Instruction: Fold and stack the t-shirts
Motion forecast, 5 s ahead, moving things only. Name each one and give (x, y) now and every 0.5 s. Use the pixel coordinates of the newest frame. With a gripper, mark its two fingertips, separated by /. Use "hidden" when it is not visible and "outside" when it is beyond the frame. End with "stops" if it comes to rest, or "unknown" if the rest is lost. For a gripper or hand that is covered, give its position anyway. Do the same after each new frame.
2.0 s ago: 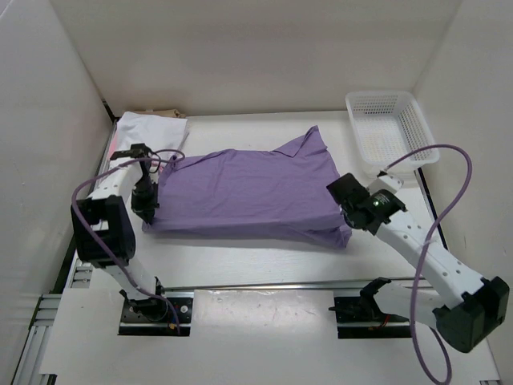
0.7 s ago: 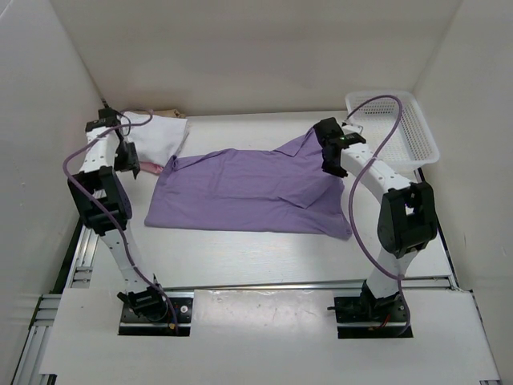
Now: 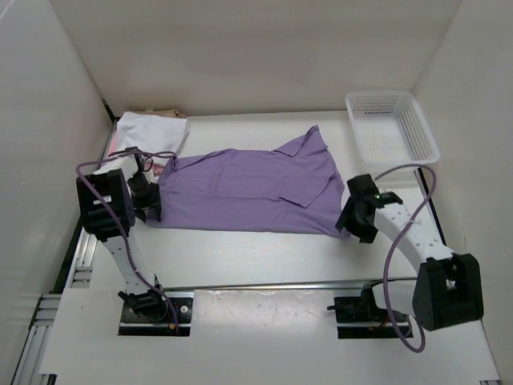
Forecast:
purple t-shirt: (255, 189) (255, 189) (254, 197) (252, 210) (251, 220) stops
robot's left gripper: (148, 222)/(159, 220) (157, 221)/(157, 221) (148, 242)/(148, 242) (124, 229)/(141, 230) (279, 214)/(287, 224) (303, 226)/(307, 232) (298, 235)/(303, 243) (302, 238)/(302, 238) (296, 225)/(301, 231) (305, 240)/(310, 246) (307, 241)/(309, 243)
robot's right gripper: (341, 231)/(359, 239) (342, 227)/(348, 232) (348, 250)/(348, 250) (344, 270)/(344, 270) (344, 270)/(344, 270) (347, 269)/(347, 269) (349, 269)/(349, 269) stops

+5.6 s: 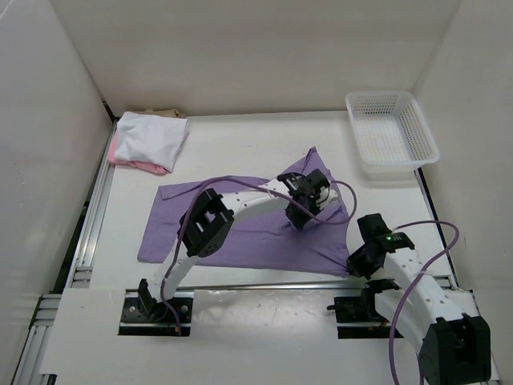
robot's left gripper: (299, 228)/(299, 228) (289, 204)/(291, 205) (219, 194)/(236, 205) (131, 249)/(155, 250) (148, 252)/(149, 252) (124, 208)/(145, 208) (155, 197)/(172, 196) (161, 202)/(177, 200) (160, 204)/(173, 203) (162, 200)/(165, 200) (158, 197)/(158, 197)
robot's right gripper: (351, 272)/(351, 272) (351, 272)/(351, 272) (351, 272)/(351, 272) (352, 272)/(352, 272) (356, 270)/(356, 270) (345, 206)/(362, 218) (304, 156)/(318, 162) (304, 156)/(307, 158) (307, 161)/(307, 161) (307, 161)/(307, 161) (313, 167)/(313, 167)

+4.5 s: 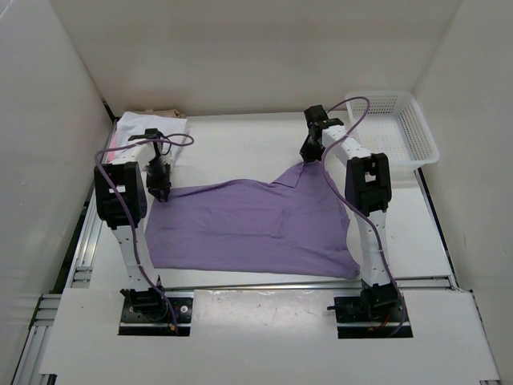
purple t-shirt: (256, 225) (254, 227) (252, 235) (250, 238) stops
robot's left gripper: (161, 200)/(166, 200) (159, 197)/(159, 197) (148, 208)/(148, 208) (147, 218)/(149, 218) (146, 226)/(148, 226) (137, 232)/(152, 231) (134, 213)/(150, 215) (252, 206)/(264, 219) (293, 230)/(302, 242) (294, 238)/(297, 243) (299, 234)/(300, 236)
robot's right gripper: (307, 161)/(307, 161) (312, 166)/(312, 166) (326, 204)/(326, 204) (325, 227)/(325, 227) (326, 232)/(326, 232) (325, 240)/(325, 240) (320, 234)/(320, 234) (318, 220)/(318, 220) (315, 211)/(315, 211) stops

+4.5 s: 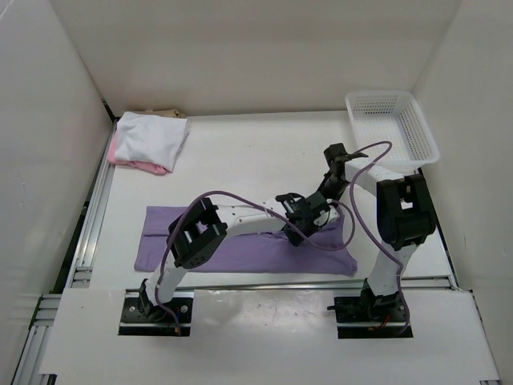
purple t-shirt: (247, 239) (247, 239) (247, 239) (247, 239) (247, 239) (247, 239) (246, 239) (246, 239) (243, 232) (234, 216) (229, 206)
robot's left gripper: (294, 238)/(297, 242) (299, 233)/(301, 237) (299, 236)/(303, 242) (297, 239)/(298, 241) (294, 235)/(294, 235) (284, 238)/(284, 238) (280, 251)/(280, 251) (271, 252)/(278, 262) (215, 208)/(228, 214) (141, 219)/(156, 219) (129, 227)/(146, 224)
robot's right gripper: (315, 211)/(315, 211) (315, 210)/(315, 210) (315, 210)/(315, 210) (315, 210)/(315, 210) (317, 210)/(317, 210) (324, 229)/(324, 229) (320, 250)/(320, 250) (325, 259)/(331, 262) (326, 233)/(329, 234) (315, 207)/(319, 208) (284, 157)/(290, 160)

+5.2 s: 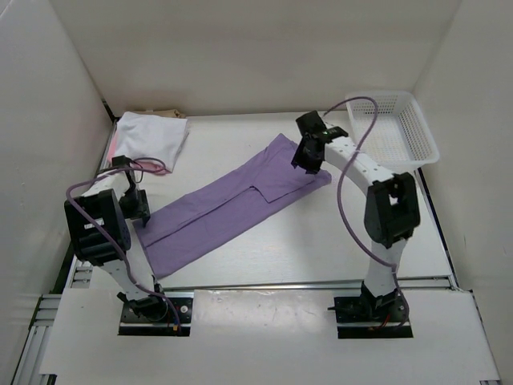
purple t-shirt: (229, 206) (228, 205) (225, 192) (224, 192) (224, 192) (227, 193) (241, 198) (256, 204) stops
robot's left gripper: (126, 229)/(143, 225) (122, 231)/(140, 227) (134, 235)/(153, 232) (117, 227)/(140, 221) (109, 233)/(137, 225) (108, 235)/(136, 227) (139, 238)/(166, 236) (203, 239)/(220, 255) (221, 234)/(235, 248) (208, 276)/(221, 286) (221, 281)/(223, 282)
robot's right gripper: (297, 168)/(307, 172) (305, 181)/(309, 184) (282, 130)/(293, 143) (287, 159)/(309, 172) (218, 244)/(231, 252) (201, 267)/(201, 268) (259, 277)/(259, 277) (283, 279)/(283, 279) stops

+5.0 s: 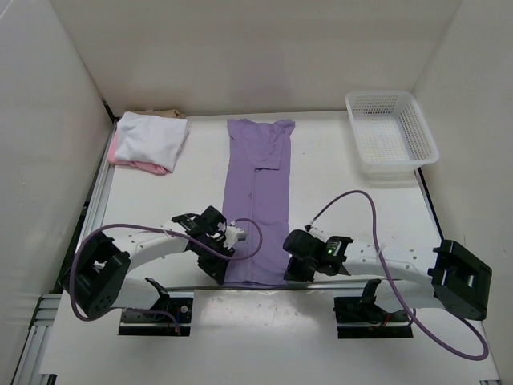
purple t-shirt: (257, 204) (259, 187) (260, 176) (260, 169) (261, 168) (261, 168) (261, 168) (260, 175) (258, 206) (255, 213) (253, 211)
robot's left gripper: (221, 281)/(223, 282) (228, 244)/(228, 244) (232, 183)/(232, 183) (234, 171)/(234, 171) (213, 158)/(225, 158) (219, 209)/(233, 212) (224, 213)/(234, 215) (231, 215)/(231, 215) (216, 242)/(216, 242) (213, 208)/(213, 208) (222, 182)/(222, 182)
robot's right gripper: (285, 276)/(285, 276) (284, 235)/(284, 235) (294, 184)/(294, 184) (289, 176)/(289, 176) (292, 154)/(305, 162) (283, 206)/(300, 214) (282, 211)/(291, 216) (288, 212)/(288, 212) (289, 239)/(289, 239) (290, 223)/(290, 223) (289, 198)/(289, 198)

